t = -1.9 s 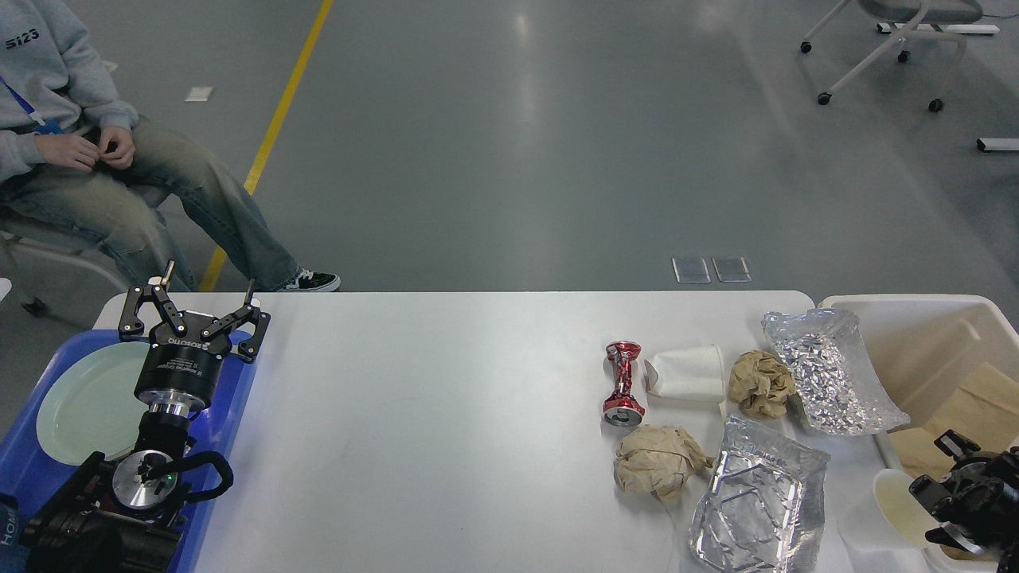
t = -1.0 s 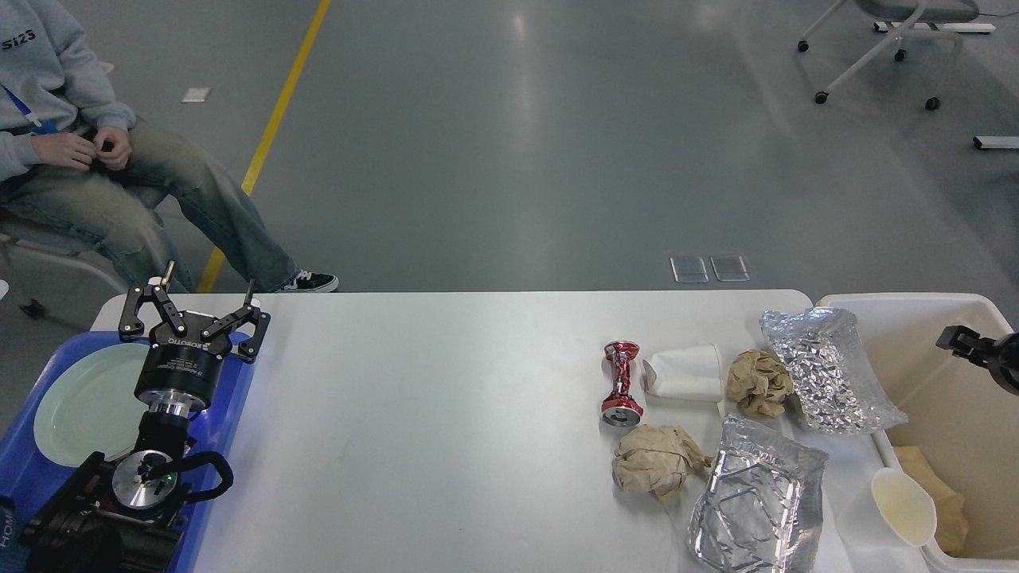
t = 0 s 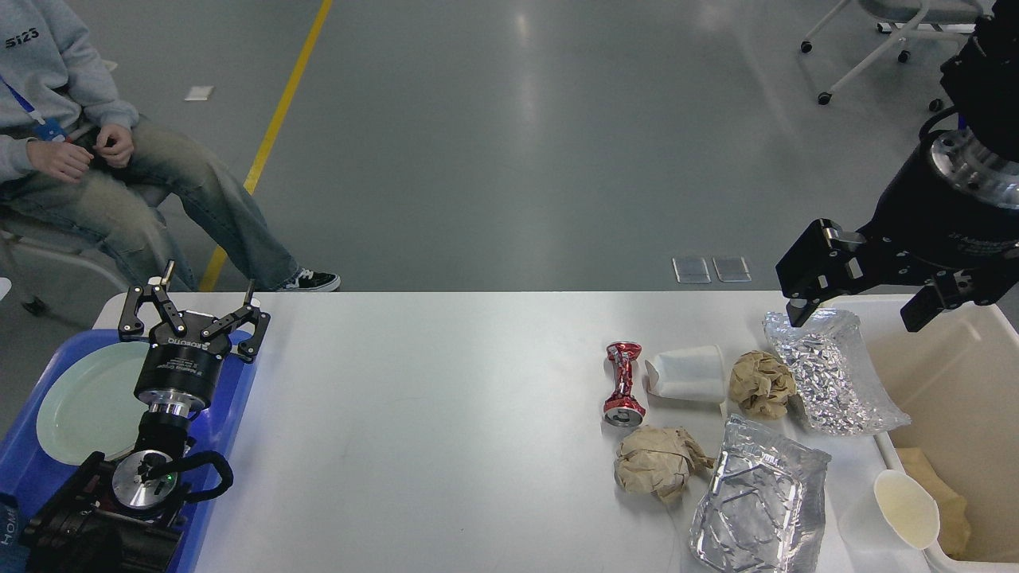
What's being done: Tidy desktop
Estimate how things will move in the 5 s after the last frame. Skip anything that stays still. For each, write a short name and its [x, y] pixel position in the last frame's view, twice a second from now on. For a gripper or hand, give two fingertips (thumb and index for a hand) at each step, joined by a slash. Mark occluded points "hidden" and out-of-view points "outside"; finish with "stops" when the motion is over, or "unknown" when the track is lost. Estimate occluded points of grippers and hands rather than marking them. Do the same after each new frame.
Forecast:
white paper cup: [887, 514] [887, 514] [887, 514] [886, 514] [885, 510] [904, 485] [951, 423] hidden [1003, 451] [983, 495] [963, 538]
hand on the left: [88, 154]/[78, 177] [91, 159]/[81, 177] [92, 147]/[87, 161] stops
robot's right gripper: [793, 315]/[899, 318] [823, 390]/[918, 408] [907, 497]/[996, 527] [916, 530]/[949, 548] [913, 532]/[913, 532] [937, 512]/[937, 512] outside outside outside [991, 464]/outside [1004, 422]/outside

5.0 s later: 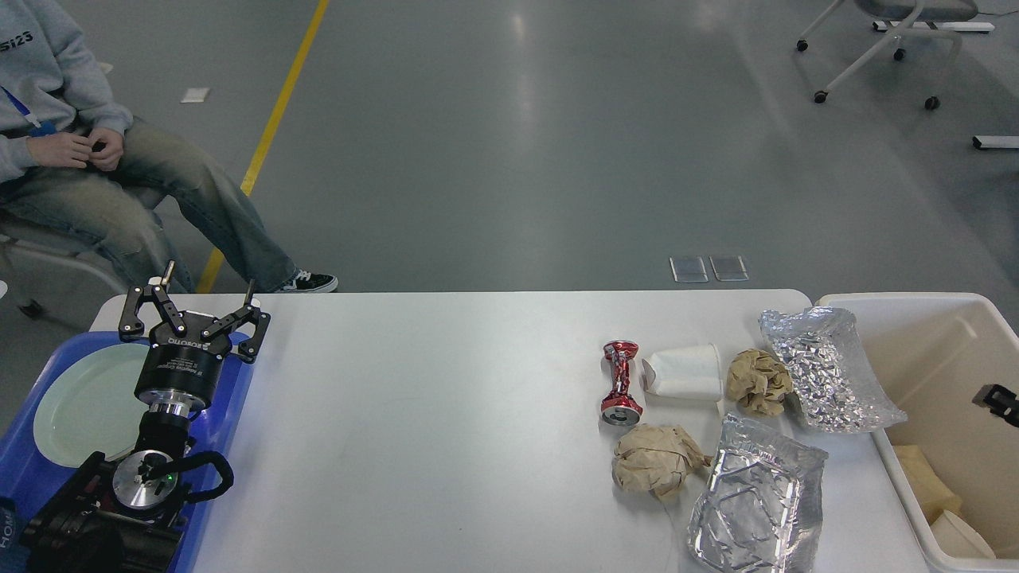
dented white paper cup: [685, 374] [685, 374] [685, 374] [685, 374] [685, 374] [685, 374] [685, 376] [684, 381] [684, 381] [722, 341] [809, 282]
robot's right gripper: [1004, 427]/outside [905, 326]/[997, 331] [779, 293]/[876, 288] [714, 255]/[779, 298] [686, 309]/[703, 371] [665, 337]/[679, 394] [667, 342]/[681, 397] [673, 358]/[683, 393] [670, 375]/[670, 375] [701, 340]/[701, 340] [785, 288]/[785, 288]

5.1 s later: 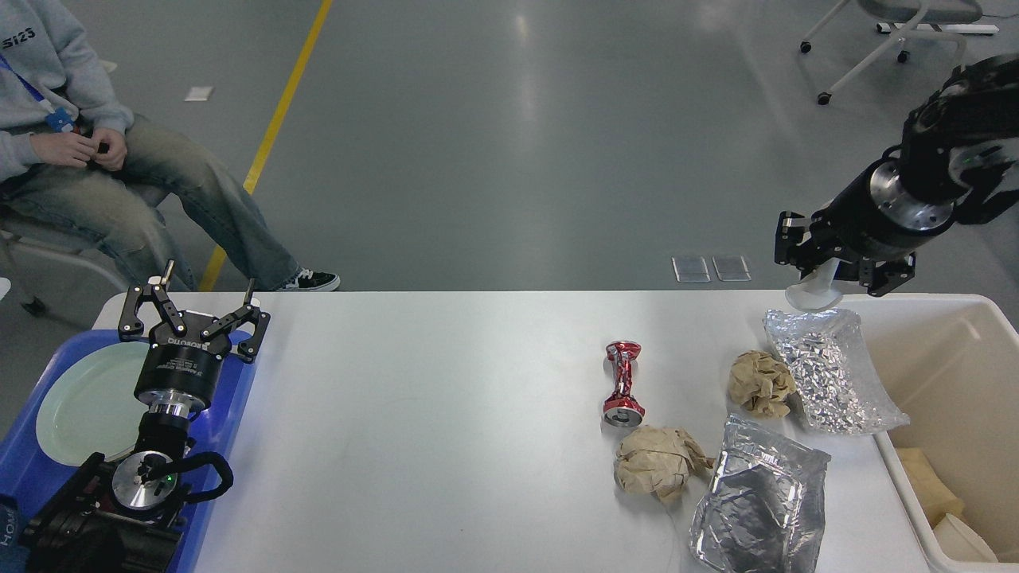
dented white paper cup: [823, 272] [941, 295] hidden hidden [1003, 474] hidden [970, 544] stops
robot's right gripper: [797, 279]/[797, 279] [872, 281]/[872, 281] outside [1008, 473]/[1008, 473] [945, 466]/[1004, 509] [955, 453]/outside [946, 408]/outside [832, 341]/[914, 345] [773, 342]/[871, 335] [771, 429]/[853, 434] [794, 499]/[866, 521]

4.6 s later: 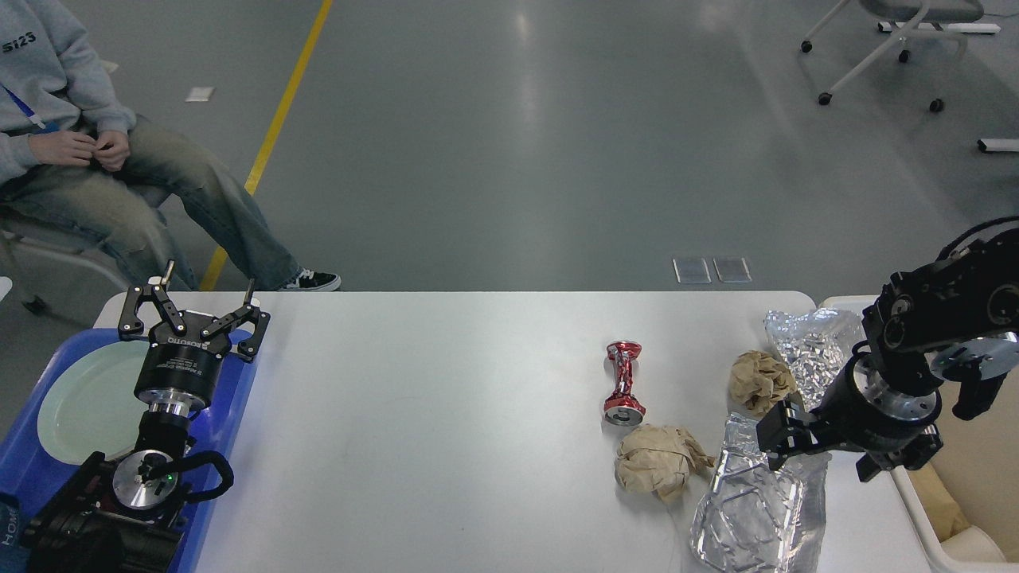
flat silver foil sheet: [759, 500] [759, 500] [759, 500] [755, 500] [759, 466] [830, 395] [940, 356] [1000, 395] [993, 442] [970, 481] [951, 491]
robot's right gripper: [775, 459]/[852, 468] [798, 498]/[869, 521] [792, 523]/[808, 530] [801, 531]/[801, 531] [806, 511]/[806, 511] [864, 413]/[864, 413] [985, 367]/[985, 367] outside outside outside outside

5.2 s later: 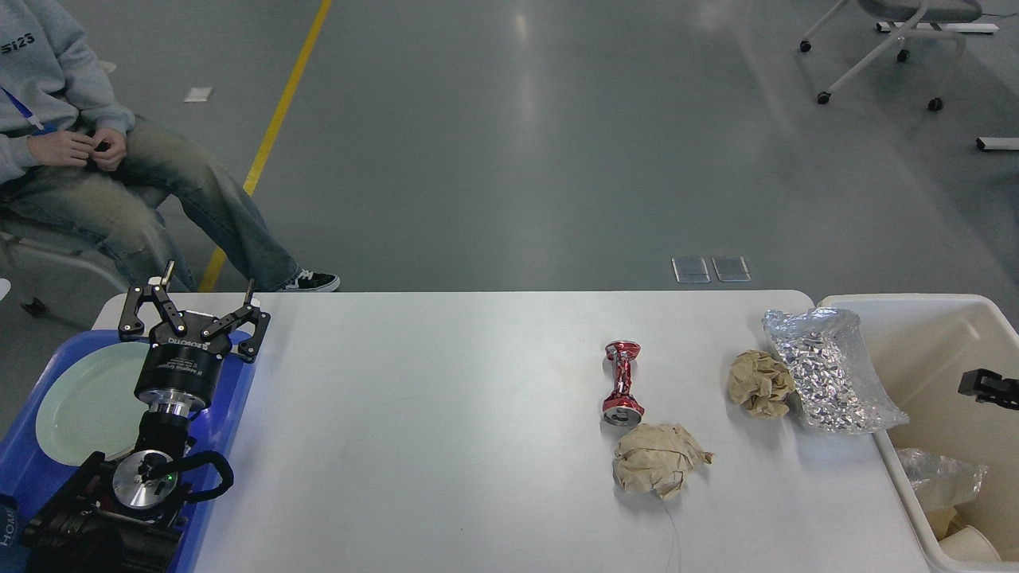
flat silver foil sheet: [943, 481] [919, 454] [898, 432] [898, 431] [898, 431] [898, 431] [898, 431] [898, 431] hidden hidden hidden
hand on the left: [94, 145]/[88, 161] [96, 142]/[91, 158] [91, 145]/[86, 161] [94, 145]/[88, 161] [93, 146]/[87, 161] [91, 146]/[86, 162] [93, 144]/[87, 160] [93, 145]/[88, 161] [108, 160]/[100, 176] [118, 162]/[110, 179] [117, 156]/[110, 174]
hand on the right: [97, 140]/[94, 154] [100, 139]/[97, 153] [94, 140]/[92, 154] [97, 142]/[94, 156] [96, 142]/[93, 156] [94, 142]/[93, 156] [96, 141]/[95, 155] [96, 141]/[93, 156] [104, 152]/[108, 169] [113, 152]/[120, 169] [112, 147]/[118, 166]
robot's right gripper: [995, 401]/outside [894, 340]/[987, 343] [834, 317]/[935, 311] [864, 298]/[960, 304] [929, 325]/[1008, 346] [850, 339]/[915, 344] [811, 354]/[870, 363] [861, 338]/[916, 378] [832, 391]/[872, 447] [849, 403]/[882, 449] [843, 398]/[862, 444]

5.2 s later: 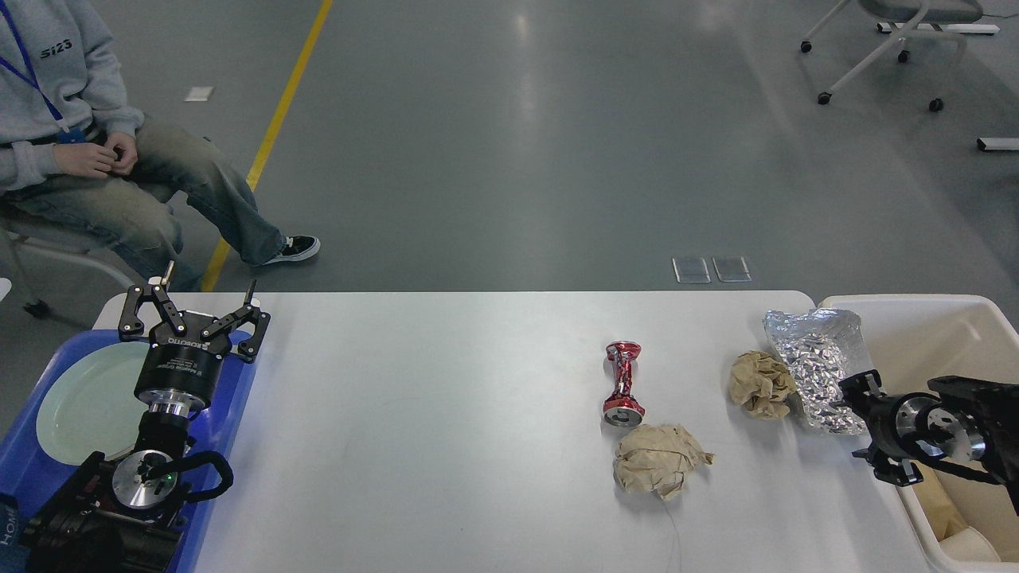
crinkled silver foil bag: [830, 374] [820, 370] [833, 364] [884, 362] [920, 371] [954, 393] [974, 418] [945, 450] [920, 474] stops
small crumpled brown paper ball: [761, 384] [737, 387] [702, 388] [687, 382] stops
hand on the left: [115, 154]/[108, 172] [113, 149]/[107, 166] [123, 144]/[118, 162] [148, 136]/[145, 153] [161, 131]/[161, 149] stops
hand on the right: [110, 146]/[116, 166] [109, 144]/[114, 162] [119, 141]/[123, 159] [143, 132]/[148, 150] [156, 127]/[162, 145] stops
robot's right gripper: [845, 416]/[851, 431] [845, 428]/[845, 428] [869, 417]/[869, 417] [965, 419]/[965, 419] outside outside outside [997, 475]/outside [996, 449]/outside [947, 325]/outside [804, 250]/[901, 251]

